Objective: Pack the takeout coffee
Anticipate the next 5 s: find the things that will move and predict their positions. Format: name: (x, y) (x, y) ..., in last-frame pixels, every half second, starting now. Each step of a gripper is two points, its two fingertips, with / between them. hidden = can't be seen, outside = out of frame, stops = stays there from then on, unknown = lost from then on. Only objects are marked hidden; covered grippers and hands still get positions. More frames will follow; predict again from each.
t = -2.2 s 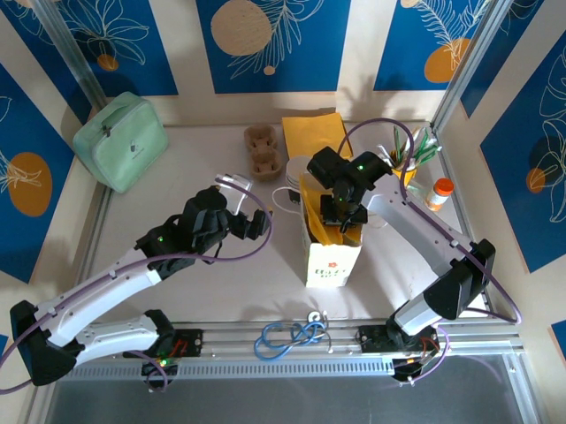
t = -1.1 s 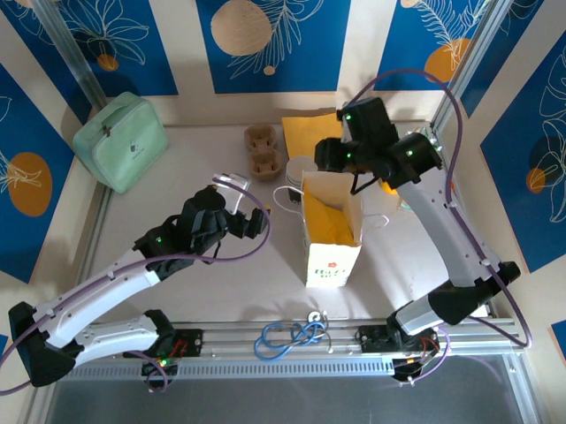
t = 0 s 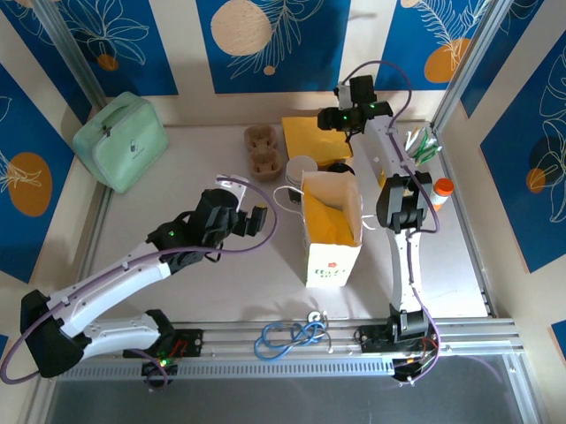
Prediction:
yellow napkin: (317, 139) (317, 139) (317, 139) (317, 139) (317, 139) (317, 138) (316, 135) (323, 118) (328, 95) (341, 85) (328, 160)
robot's right gripper: (322, 123)/(338, 123) (315, 139)/(333, 137) (317, 142)/(331, 139) (322, 140)/(327, 140) (314, 144)/(331, 140) (322, 142)/(329, 141) (322, 135)/(325, 135) (333, 116)/(335, 117) (342, 92)/(342, 92) (360, 79)/(360, 79) (353, 155)/(353, 155)

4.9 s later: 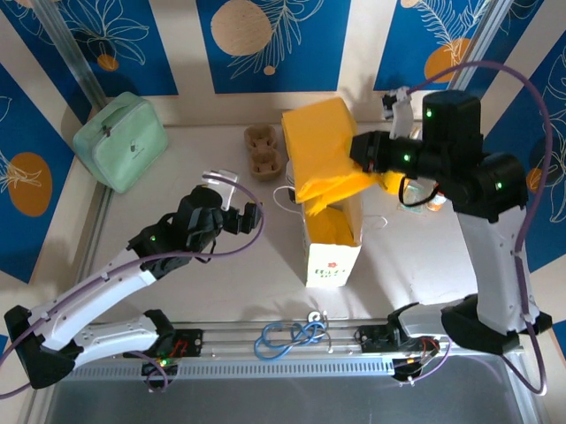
yellow napkin: (325, 153) (340, 187) (331, 198) (330, 202) (329, 206) (330, 208) (330, 210) stops
robot's left gripper: (219, 189)/(255, 200) (217, 197)/(252, 208) (214, 200)/(248, 211) (213, 202)/(247, 213) (212, 203)/(247, 213) (212, 206)/(246, 216) (210, 205)/(244, 216) (210, 205)/(244, 215) (199, 199)/(235, 206) (152, 187)/(188, 181) (145, 207)/(178, 202)
robot's right gripper: (350, 144)/(350, 144) (354, 178)/(354, 178) (341, 188)/(342, 188) (338, 197)/(339, 197) (327, 209)/(327, 209) (328, 222)/(328, 222) (318, 208)/(330, 205) (317, 214)/(325, 213) (310, 188)/(323, 187) (388, 164)/(422, 170) (384, 206)/(415, 215)

